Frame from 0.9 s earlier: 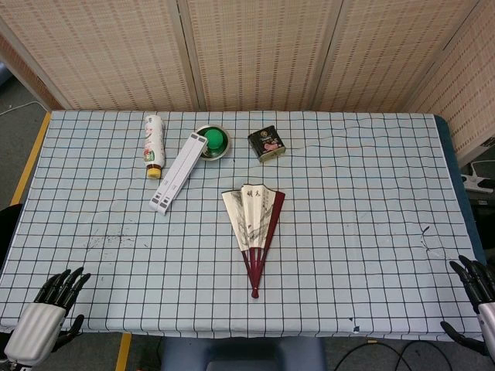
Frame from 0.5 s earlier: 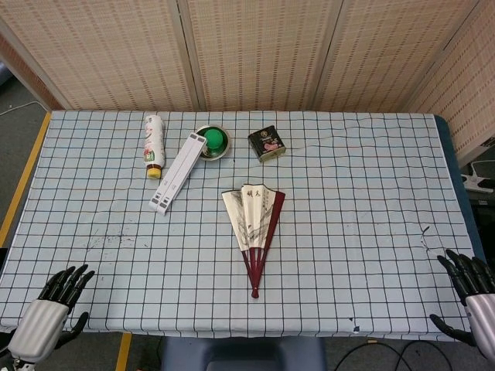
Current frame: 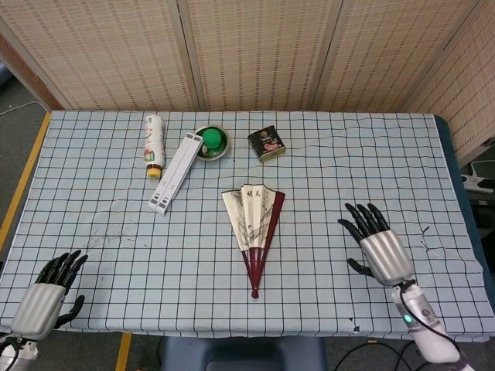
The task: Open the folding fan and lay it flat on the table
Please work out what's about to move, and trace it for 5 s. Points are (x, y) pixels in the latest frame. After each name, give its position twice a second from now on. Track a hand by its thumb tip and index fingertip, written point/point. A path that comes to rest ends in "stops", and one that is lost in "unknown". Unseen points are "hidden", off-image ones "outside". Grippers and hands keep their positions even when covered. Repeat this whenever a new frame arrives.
paper folding fan with dark red ribs: (254, 226) (254, 226) (254, 226) (250, 225) (245, 224) (233, 215) (204, 215) (190, 218) (186, 218) (201, 207) (215, 203)
small metal bowl: (211, 143) (200, 140) stops
green ball: (212, 138) (194, 143) stops
left robot hand: (83, 296)/(87, 256) (80, 285)/(84, 247) (77, 284)/(80, 245) (74, 284)/(77, 244) (78, 283)/(81, 244) (129, 273)/(130, 235) (170, 245)/(165, 209) (177, 231)/(176, 210) (169, 228)/(167, 216) (148, 222)/(147, 215) (134, 218)/(134, 213)
right robot hand: (348, 260)/(339, 220) (296, 237)/(284, 209) (279, 240)/(267, 215) (267, 238)/(258, 221) (258, 232)/(253, 220) (246, 217)/(242, 215) (218, 213)/(213, 214) (206, 216)/(200, 217) (206, 215)/(201, 217) (225, 206)/(220, 208) (250, 205)/(244, 206)

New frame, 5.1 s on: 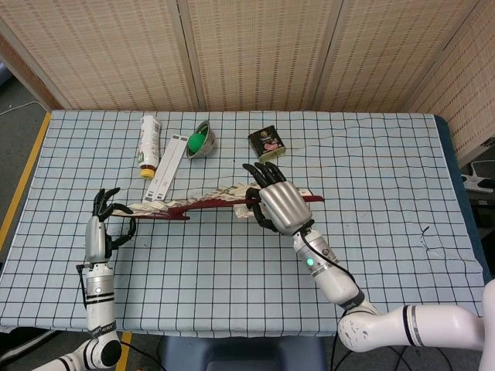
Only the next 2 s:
paper folding fan with dark red ribs: (218, 202) (226, 217) (254, 229) (263, 241) (263, 241)
small metal bowl: (201, 141) (215, 145) stops
green ball: (197, 142) (221, 146) (218, 148) (209, 149) (209, 147)
left robot hand: (132, 218)/(132, 213) (134, 230)/(134, 222) (137, 243)/(136, 224) (134, 251)/(132, 226) (114, 271)/(109, 234)
right robot hand: (254, 205)/(249, 206) (272, 228)/(268, 226) (303, 267)/(293, 253) (334, 292)/(313, 245) (360, 288)/(346, 234)

